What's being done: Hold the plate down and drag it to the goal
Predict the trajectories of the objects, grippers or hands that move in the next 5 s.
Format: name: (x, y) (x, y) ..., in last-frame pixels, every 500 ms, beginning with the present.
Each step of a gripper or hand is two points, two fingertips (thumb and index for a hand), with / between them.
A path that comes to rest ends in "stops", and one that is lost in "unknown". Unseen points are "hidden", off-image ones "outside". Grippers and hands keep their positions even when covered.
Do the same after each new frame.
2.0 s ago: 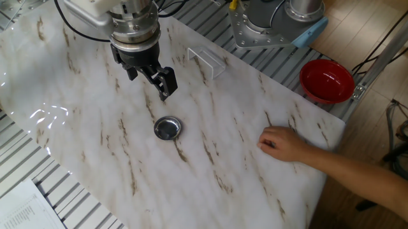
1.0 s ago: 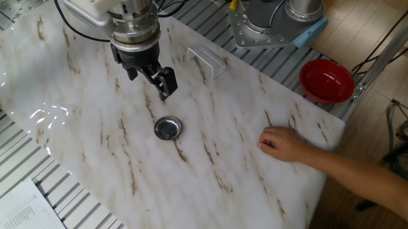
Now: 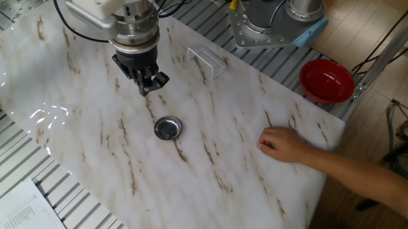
small white goal frame: (206, 62) (199, 61) (187, 60) (135, 76) (122, 79) stops
human hand: (258, 146)/(261, 142) (237, 120)/(240, 114) (203, 75)/(205, 65) (149, 73)/(148, 64) (152, 85)/(147, 75) (227, 147)/(227, 140) (274, 218)/(275, 212) (268, 212)/(270, 207) stops
gripper: (145, 91)/(145, 91) (146, 94)/(145, 94) (147, 96)/(146, 95) (148, 98)/(147, 97) (150, 100)/(149, 100) (149, 102)/(148, 102) (151, 98)/(150, 98) (155, 105)/(154, 105) (161, 131)/(161, 130) (166, 148)/(166, 148) (166, 150)/(165, 150)

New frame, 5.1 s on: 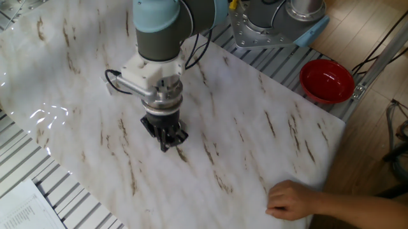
small round metal plate: (168, 128) (168, 128) (168, 128) (168, 128) (168, 128) (167, 126) (165, 119) (160, 113) (152, 105) stops
gripper: (166, 149)/(165, 149) (162, 139)/(161, 139) (168, 135)/(167, 135) (170, 135)/(170, 135) (169, 130)/(169, 130) (166, 124)/(166, 124) (160, 116)/(160, 115) (153, 109)/(152, 109) (145, 101)/(144, 101) (139, 94)/(138, 94) (140, 93)/(140, 93)

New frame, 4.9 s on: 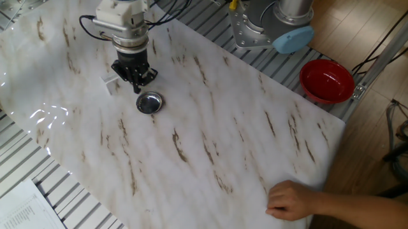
small round metal plate: (150, 102) (150, 102) (150, 102) (150, 102) (150, 102) (146, 97) (142, 90) (136, 86) (129, 82) (126, 80) (125, 80)
gripper: (138, 92)/(138, 92) (148, 99)/(148, 99) (157, 110)/(156, 110) (158, 118)/(158, 118) (156, 119)/(156, 118) (153, 113)/(152, 113) (151, 105)/(150, 105) (146, 97)/(145, 97) (141, 93)/(141, 93) (136, 92)/(136, 92) (133, 93)/(132, 93)

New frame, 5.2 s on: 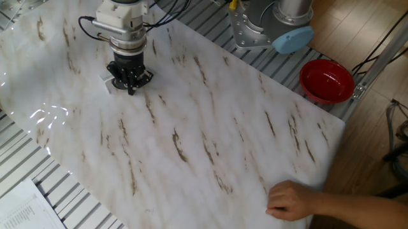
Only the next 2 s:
gripper: (133, 94)/(132, 94) (131, 92)/(131, 92) (138, 84)/(138, 84) (136, 93)/(136, 93) (145, 73)/(144, 72)

